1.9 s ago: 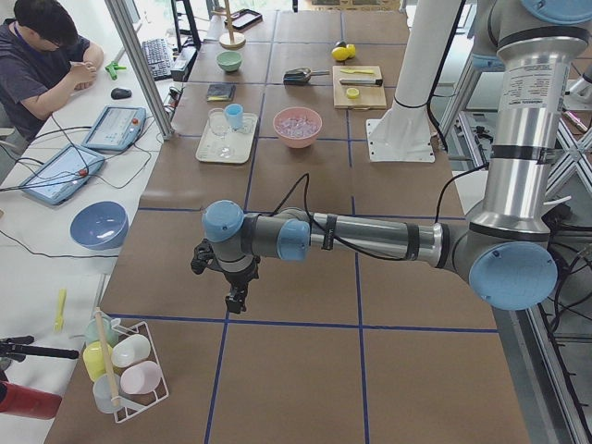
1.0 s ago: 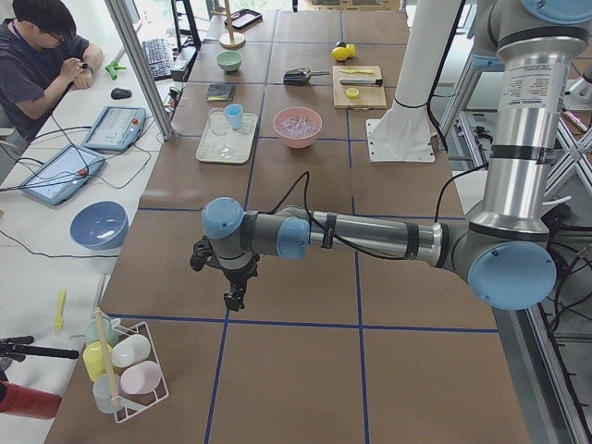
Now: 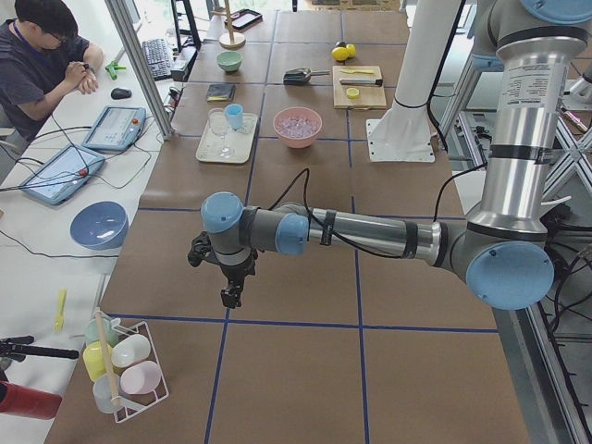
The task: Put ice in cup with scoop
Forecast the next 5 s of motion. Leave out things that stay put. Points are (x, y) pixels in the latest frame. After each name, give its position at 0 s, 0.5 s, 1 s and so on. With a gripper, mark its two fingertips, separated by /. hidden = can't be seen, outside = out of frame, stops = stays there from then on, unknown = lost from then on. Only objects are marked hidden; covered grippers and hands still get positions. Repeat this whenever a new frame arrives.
robot's left gripper: (238, 304)/(251, 275) (231, 296)/(246, 268) (221, 278)/(239, 253) (211, 253)/(231, 231) (199, 228)/(223, 210) (199, 208)/(225, 194) (214, 196)/(240, 186) (245, 178)/(269, 173) (264, 169)/(287, 167) (276, 166)/(299, 166) (280, 160)/(302, 160)
robot's right gripper: (296, 15)/(295, 8) (296, 15)/(295, 8) (296, 15)/(295, 8) (296, 15)/(295, 8) (296, 15)/(295, 8) (296, 15)/(295, 8) (296, 15)/(295, 8) (295, 14)/(294, 7) (291, 17)/(291, 10) (287, 29)/(286, 22) (285, 42)/(285, 35)

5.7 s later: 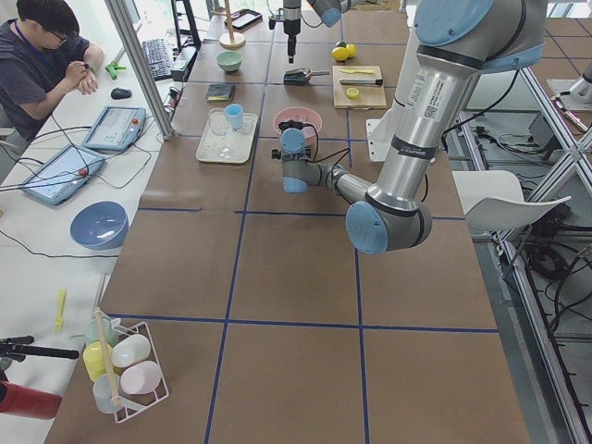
robot's left gripper: (280, 157)/(301, 157) (284, 151)/(305, 150) stops
robot's right gripper: (292, 65)/(294, 57) (304, 65)/(306, 57) (308, 72)/(311, 63) (315, 75)/(318, 66) (322, 77)/(324, 69) (326, 81)/(327, 73) (328, 80)/(328, 77) (328, 79)/(328, 77) (325, 75)/(324, 73) (319, 66)/(316, 64) (317, 54)/(314, 53)

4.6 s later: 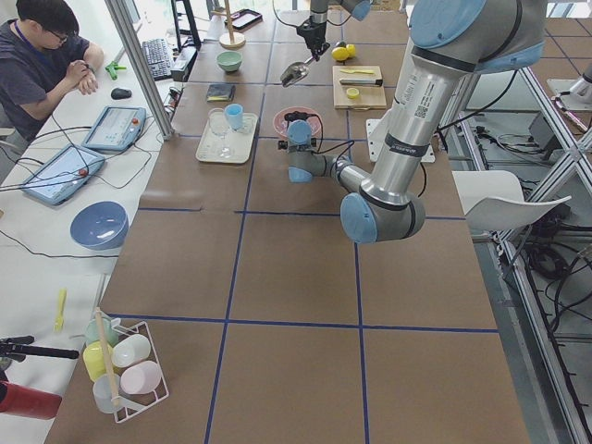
metal ice scoop: (298, 71) (301, 72) (305, 73) (307, 82) (309, 92) (309, 94) (308, 97) (305, 101) (302, 107) (298, 112) (297, 113)
robot's right gripper: (318, 63)/(315, 62) (320, 51)/(316, 50) (326, 53)/(322, 51) (331, 60)/(327, 58) (329, 65)/(325, 63) (329, 61)/(325, 59) (329, 65)/(325, 63) (326, 73)/(322, 71) (321, 82)/(317, 80) (317, 92)/(313, 90) (315, 98)/(311, 96)

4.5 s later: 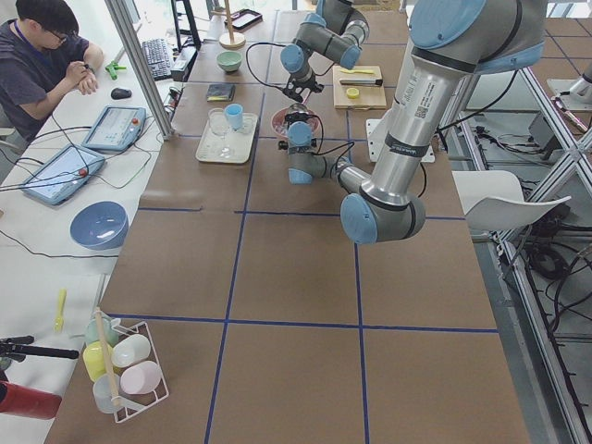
metal ice scoop: (298, 112) (297, 113) (298, 113) (299, 112) (298, 107) (294, 98) (284, 88) (273, 79) (264, 78) (255, 82) (251, 81)
robot's right gripper: (317, 92)/(313, 90) (315, 98)/(311, 96) (318, 97)/(314, 96) (318, 100)/(314, 98) (319, 94)/(315, 93) (316, 87)/(312, 85) (307, 77)/(304, 75) (300, 71)/(298, 68) (291, 72)/(289, 69) (283, 74)/(281, 71) (281, 64)/(278, 61)

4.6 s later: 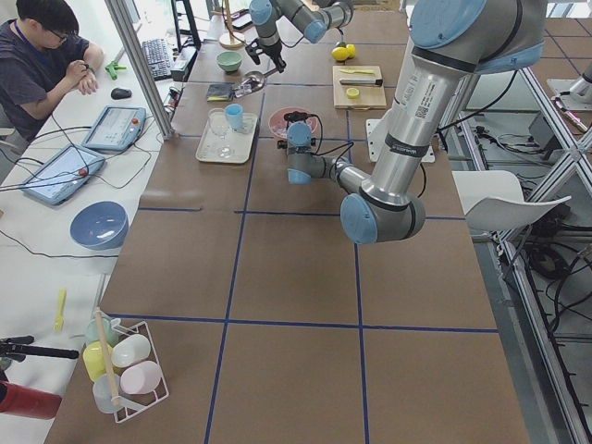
metal ice scoop: (253, 83) (251, 81) (249, 78) (248, 76) (247, 76) (246, 75) (244, 68) (260, 57) (275, 46) (285, 44) (292, 54)
robot's right gripper: (282, 72)/(280, 69) (281, 63)/(277, 60) (277, 56)/(274, 53) (274, 56)/(270, 53) (274, 56)/(270, 53) (274, 55)/(270, 53) (274, 48)/(271, 45) (288, 43)/(286, 40) (306, 40)/(306, 38) (315, 43)/(315, 41) (321, 56)/(321, 53)

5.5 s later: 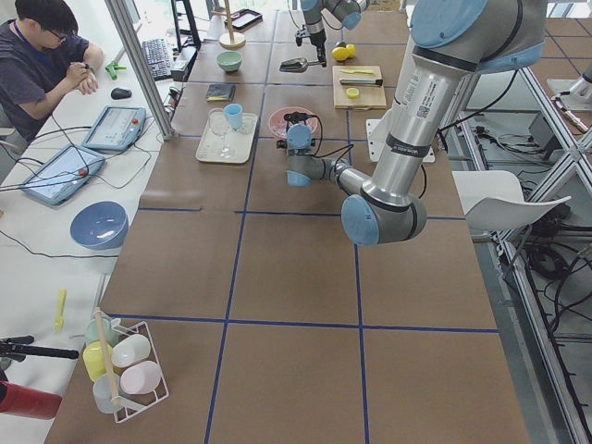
metal ice scoop: (298, 65) (300, 69) (301, 73) stops
robot's left gripper: (284, 145)/(305, 145) (284, 145)/(305, 145) (284, 146)/(305, 145) (284, 146)/(305, 145) (284, 145)/(305, 145) (283, 146)/(304, 145) (283, 147)/(304, 146) (275, 147)/(296, 146) (255, 160)/(277, 158) (221, 192)/(244, 184) (192, 233)/(214, 215)
robot's right gripper: (326, 71)/(326, 68) (329, 78)/(329, 75) (330, 79)/(330, 77) (328, 83)/(328, 78) (321, 82)/(322, 71) (302, 63)/(304, 53) (293, 40)/(292, 30) (300, 14)/(297, 5) (309, 8)/outside stops

